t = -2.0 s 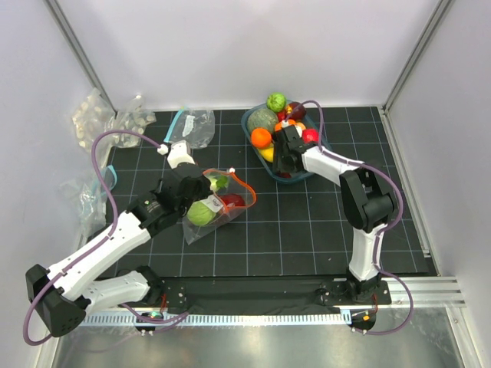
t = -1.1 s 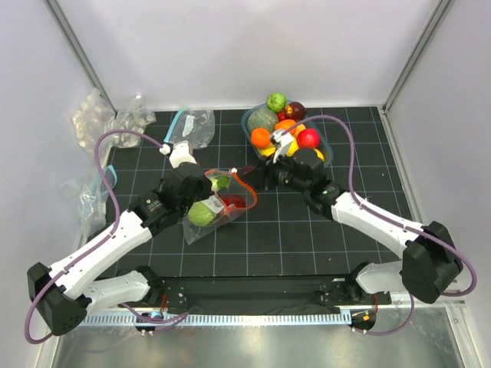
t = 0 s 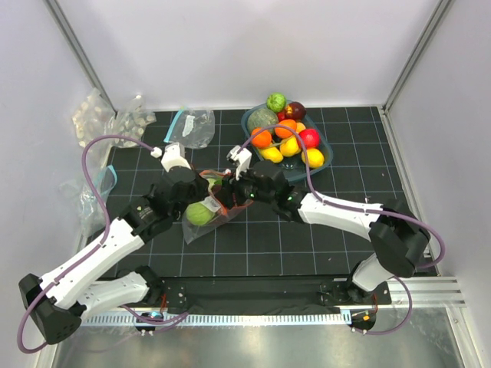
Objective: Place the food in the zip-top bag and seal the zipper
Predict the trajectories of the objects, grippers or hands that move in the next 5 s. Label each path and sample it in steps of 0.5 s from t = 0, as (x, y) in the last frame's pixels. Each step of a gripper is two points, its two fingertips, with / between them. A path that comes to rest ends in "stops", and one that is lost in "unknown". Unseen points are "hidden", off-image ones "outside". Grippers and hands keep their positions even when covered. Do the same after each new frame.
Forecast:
robot's right gripper: (213, 196)/(222, 188) (218, 196)/(234, 180) (257, 165)/(268, 162) (276, 155)/(302, 159) (271, 159)/(295, 161) (271, 158)/(295, 161) (267, 151)/(292, 155) (258, 146)/(281, 150) (253, 140)/(277, 143) (252, 134)/(274, 137) (261, 138)/(282, 141)

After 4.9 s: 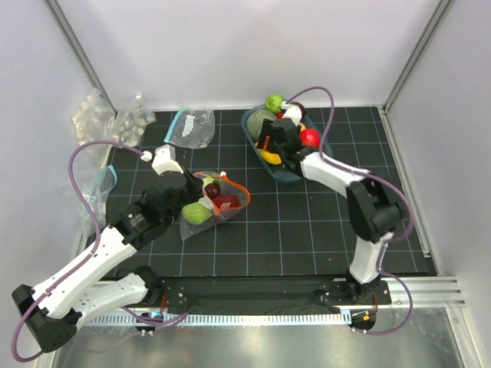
round orange: (269, 141) (247, 166) (232, 187) (223, 199) (230, 196) (233, 196) (236, 196) (224, 196) (215, 191) stops
robot's right gripper: (260, 139)/(280, 142) (236, 166)/(255, 160) (218, 194)/(233, 181) (209, 200)/(228, 185) (221, 188)/(243, 176) (231, 188)/(255, 175) (254, 192)/(259, 190) (239, 204)/(240, 203) (222, 200)/(225, 198) (222, 201)/(235, 192) (234, 196)/(253, 188)

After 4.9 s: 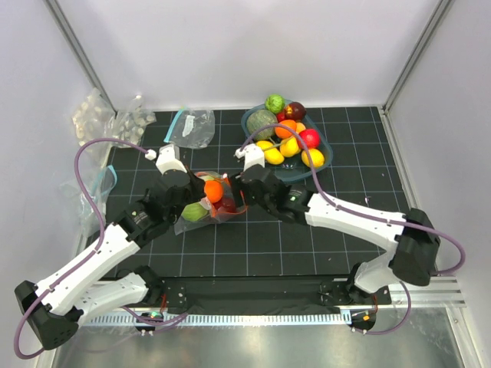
clear zip-top bag with orange zipper: (208, 201) (213, 200) (250, 201) (254, 201) (250, 202) (249, 201) (247, 200) (247, 199) (242, 195) (238, 192) (237, 192)
round orange: (213, 191) (218, 188) (248, 188) (250, 187) (247, 187) (245, 186) (243, 184) (244, 184) (241, 182) (236, 181) (236, 181)
light green cabbage: (194, 209) (199, 210) (241, 214) (243, 218) (240, 219) (238, 217) (236, 213) (236, 211) (230, 205) (225, 201) (224, 200)
dark red apple: (224, 205) (228, 204) (253, 208) (259, 210) (258, 210) (257, 208) (256, 206) (257, 205) (249, 203) (242, 203) (237, 204)
robot's left gripper: (203, 180)/(203, 180) (203, 181)/(203, 181) (235, 187)/(235, 187) (256, 197)/(256, 197) (254, 198)/(259, 199) (252, 195)/(252, 195) (245, 188)/(245, 188) (239, 188)/(239, 188) (227, 183)/(227, 183) (217, 178)/(217, 178) (222, 178)/(222, 178)
robot's right gripper: (234, 192)/(253, 184) (243, 199)/(243, 199) (263, 186)/(263, 186) (257, 190)/(258, 189) (257, 188)/(257, 188) (254, 189)/(257, 188) (249, 191)/(262, 186) (248, 191)/(268, 184) (255, 184)/(277, 176) (256, 178)/(280, 168) (243, 184)/(266, 168)

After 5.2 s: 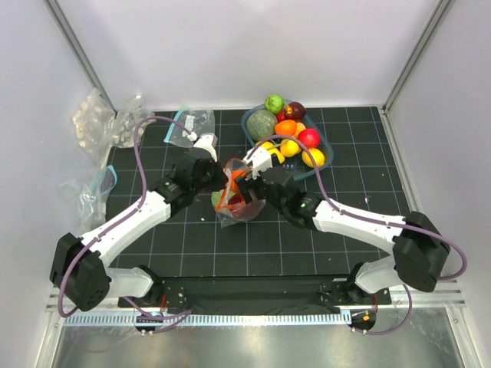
clear zip-top bag with orange zipper: (237, 192) (237, 192) (238, 194) (239, 194) (241, 195) (239, 193) (238, 193) (236, 194) (235, 195) (242, 204) (252, 216)
round orange: (238, 181) (237, 178) (238, 179) (241, 180) (243, 181) (241, 180) (238, 179) (237, 180) (236, 182) (239, 196) (243, 209)
dark red apple: (236, 203) (234, 203) (233, 204) (235, 205) (236, 205) (234, 205) (233, 205) (232, 207) (231, 209) (231, 217) (237, 228)
robot's left gripper: (228, 178)/(228, 178) (228, 177)/(237, 178) (229, 179)/(241, 181) (235, 182)/(243, 183) (242, 185)/(242, 185) (235, 183)/(235, 183) (233, 182)/(233, 182) (233, 182)/(233, 182) (226, 181)/(234, 182) (227, 178)/(243, 182) (238, 185)/(258, 203)
robot's right gripper: (241, 184)/(263, 169) (240, 182)/(262, 168) (242, 177)/(265, 165) (245, 173)/(268, 163) (246, 177)/(268, 166) (253, 179)/(267, 170) (249, 176)/(263, 164) (249, 172)/(250, 171) (249, 174)/(249, 174) (254, 189)/(254, 189) (260, 200)/(260, 200)

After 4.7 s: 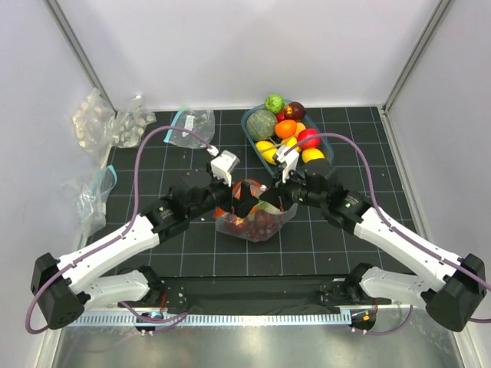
clear zip-top bag with orange zipper: (254, 212) (250, 219) (247, 225) (246, 229) (246, 231) (246, 235) (246, 239) stops
round orange: (244, 205) (243, 211) (241, 217) (241, 221) (240, 223) (239, 227) (239, 231) (240, 229) stops
dark red apple: (238, 224) (236, 230) (234, 238) (234, 242) (235, 244) (236, 248) (237, 252) (238, 250) (239, 249) (242, 251) (244, 252)
robot's left gripper: (236, 185)/(258, 199) (239, 181)/(257, 200) (252, 194)/(260, 207) (258, 200)/(260, 203) (258, 199)/(260, 203) (248, 193)/(258, 212) (259, 202)/(264, 213) (260, 201)/(266, 216) (263, 207)/(266, 218) (264, 209)/(266, 216) (267, 212)/(268, 214)
robot's right gripper: (260, 196)/(261, 196) (259, 203)/(259, 203) (256, 211)/(256, 210) (255, 213)/(255, 213) (256, 213)/(256, 213) (254, 219)/(254, 219) (256, 222)/(256, 222) (259, 220)/(259, 219) stops

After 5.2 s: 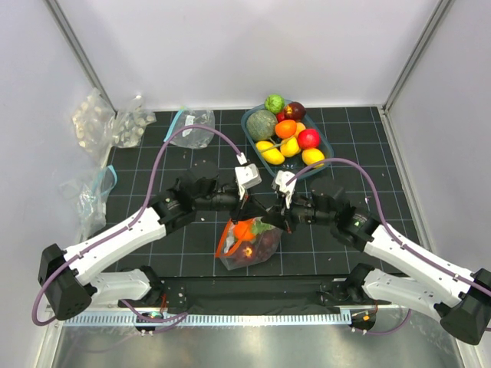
clear zip-top bag with orange zipper: (249, 240) (249, 241) (248, 241) (248, 238) (248, 237) (248, 237) (254, 230) (273, 211) (302, 204) (285, 204) (277, 203)
round orange: (244, 231) (245, 230) (245, 231) (245, 229) (245, 228) (245, 227) (252, 221) (274, 200) (307, 190) (291, 191) (278, 189)
dark red apple: (245, 252) (246, 253) (245, 253) (244, 251) (244, 250) (245, 250) (247, 243) (261, 222) (289, 209) (273, 206) (262, 206)
robot's left gripper: (267, 212)/(268, 213) (266, 211)/(266, 213) (264, 212)/(265, 213) (257, 204)/(263, 220) (259, 206)/(263, 216) (261, 209)/(262, 211) (261, 205)/(262, 207) (260, 204)/(261, 206) (259, 203)/(261, 205) (249, 196)/(251, 197) (240, 191)/(242, 193)
robot's right gripper: (261, 219)/(261, 218) (259, 220)/(262, 211) (259, 217)/(259, 216) (260, 210)/(260, 210) (258, 213)/(258, 213) (258, 212)/(258, 212) (272, 200)/(272, 199) (304, 181)/(305, 181) (341, 176)/(341, 176) (330, 175)/(343, 178) (310, 174)/(338, 176)

